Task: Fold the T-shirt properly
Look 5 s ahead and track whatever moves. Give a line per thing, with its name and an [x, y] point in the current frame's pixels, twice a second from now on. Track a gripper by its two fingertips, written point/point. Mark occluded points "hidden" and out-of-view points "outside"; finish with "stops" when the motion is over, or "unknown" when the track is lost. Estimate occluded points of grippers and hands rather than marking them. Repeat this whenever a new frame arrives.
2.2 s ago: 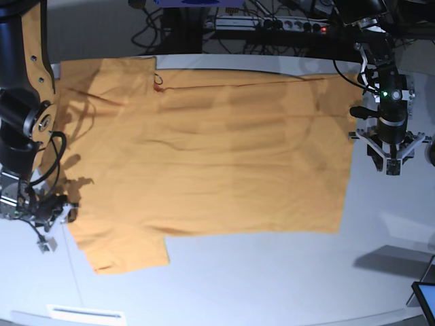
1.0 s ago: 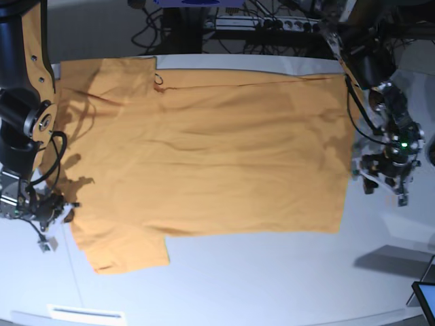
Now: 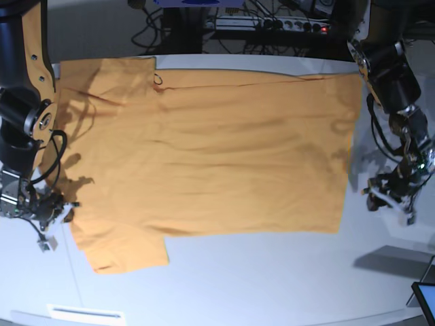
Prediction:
robot's left gripper: [383, 203]/[367, 206] [362, 221]/[346, 222] [361, 216]/[347, 221] [344, 214]/[328, 216] [341, 215]/[326, 217] [332, 218]/[317, 220] [326, 216]/[323, 216] [327, 215]/[327, 215] [326, 211]/[325, 211] [329, 217]/[328, 217] [335, 217]/[334, 217]
robot's right gripper: [71, 215]/[70, 215] [71, 214]/[70, 214] [71, 213]/[70, 214] [70, 214]/[70, 214] [70, 214]/[70, 214] [70, 214]/[70, 214] [70, 214]/[70, 214] [70, 214]/[69, 215] [67, 214]/[67, 215] [57, 216]/[56, 216] [46, 216]/[46, 216]

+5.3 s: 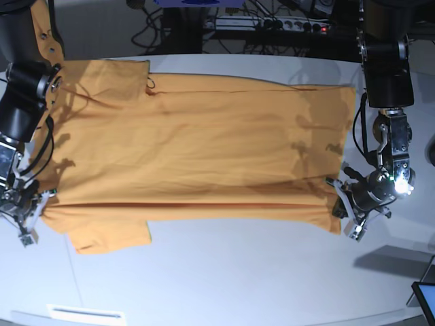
orange T-shirt: [184, 151] [182, 150] [181, 148] [181, 143] [181, 135] [180, 128] [177, 123] [176, 122] stops
robot's left gripper: [336, 211]/[335, 210] [338, 204]/[337, 204] [336, 198]/[335, 197] [348, 185]/[348, 185] [350, 169]/[349, 169] [349, 152]/[349, 151] [348, 139]/[347, 138] [336, 125]/[336, 124] [338, 127]/[336, 124] [359, 135]/[343, 114] [385, 145]/[362, 119]
robot's right gripper: [38, 212]/[37, 212] [31, 209]/[30, 209] [24, 200]/[23, 200] [20, 194]/[19, 195] [26, 177]/[26, 177] [26, 171]/[25, 171] [32, 156]/[32, 156] [35, 146]/[34, 146] [40, 140]/[29, 144] [40, 139]/[27, 144] [46, 136]/[15, 148]

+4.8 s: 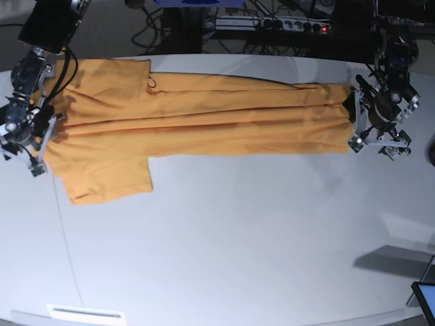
orange T-shirt: [177, 121] [168, 121] [164, 122] stops
robot's left gripper: [379, 144]/[355, 118] [402, 154]/[377, 130] [403, 162]/[377, 139] [399, 176]/[371, 155] [399, 172]/[372, 151] [399, 172]/[372, 151] [399, 172]/[372, 151] [399, 165]/[372, 144] stops
robot's right gripper: [42, 138]/[22, 145] [24, 142]/outside [32, 148]/[0, 163] [21, 184]/outside [71, 190]/[37, 204] [81, 198]/[48, 212] [96, 199]/[66, 212] [77, 200]/[47, 212] [68, 213]/[36, 225] [56, 208]/[24, 216] [70, 201]/[38, 207]

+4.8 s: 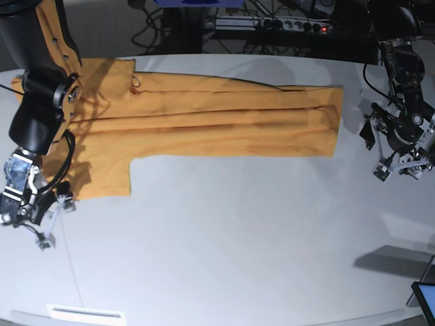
robot's left gripper: [398, 165]/[371, 144] [398, 165]/[371, 144] [397, 159]/[370, 138] [396, 157]/[370, 136] [397, 159]/[370, 138] [396, 159]/[370, 138] [396, 159]/[370, 138] [388, 162]/[363, 141] [378, 172]/[353, 150] stops
robot's right gripper: [67, 203]/[36, 210] [70, 200]/[39, 207] [81, 193]/[51, 198] [68, 195]/[66, 195] [51, 196]/[49, 197] [45, 188]/[43, 189] [41, 168]/[39, 169] [37, 157]/[36, 157] [33, 146]/[31, 146] [33, 133]/[31, 134] [41, 118]/[39, 119]

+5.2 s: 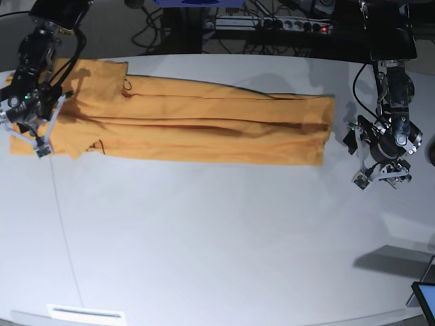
orange T-shirt: [159, 117] [159, 116] [159, 116] [159, 116] [158, 115] [154, 112] stops
robot's left gripper: [378, 171]/[353, 149] [378, 171]/[353, 149] [378, 171]/[353, 149] [378, 171]/[353, 149] [378, 171]/[353, 149] [379, 171]/[354, 149] [377, 181]/[352, 160] [367, 198]/[340, 177] [346, 201]/[317, 179] [338, 179]/[310, 155] [326, 179]/[297, 155]
robot's right gripper: [40, 117]/[38, 117] [38, 107]/[36, 108] [40, 98]/[38, 99] [48, 89]/[36, 94] [51, 84]/[25, 94] [27, 82]/outside [13, 98]/outside [14, 91]/outside [20, 85]/outside [28, 84]/outside [29, 80]/outside

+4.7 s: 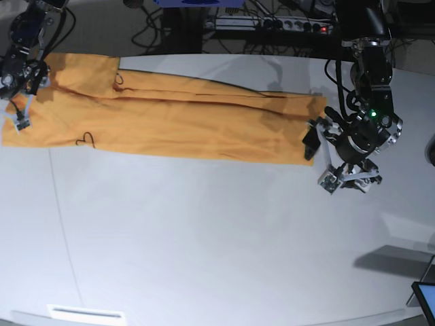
orange T-shirt: [152, 111] [152, 111] [152, 111] [152, 111] [151, 112] [157, 112] [168, 109] [172, 107] stops
robot's left gripper: [337, 178]/[309, 153] [314, 176]/[287, 150] [289, 155]/[288, 153] [295, 138]/[295, 138] [295, 122]/[295, 122] [297, 125]/[297, 125] [320, 121]/[320, 121] stops
robot's right gripper: [28, 85]/outside [29, 80]/outside [28, 81]/outside [34, 84]/outside [36, 83]/[1, 95] [35, 82]/outside [31, 72]/outside [21, 84]/outside [6, 108]/[3, 109] [49, 98]/[49, 98] [59, 90]/[59, 91]

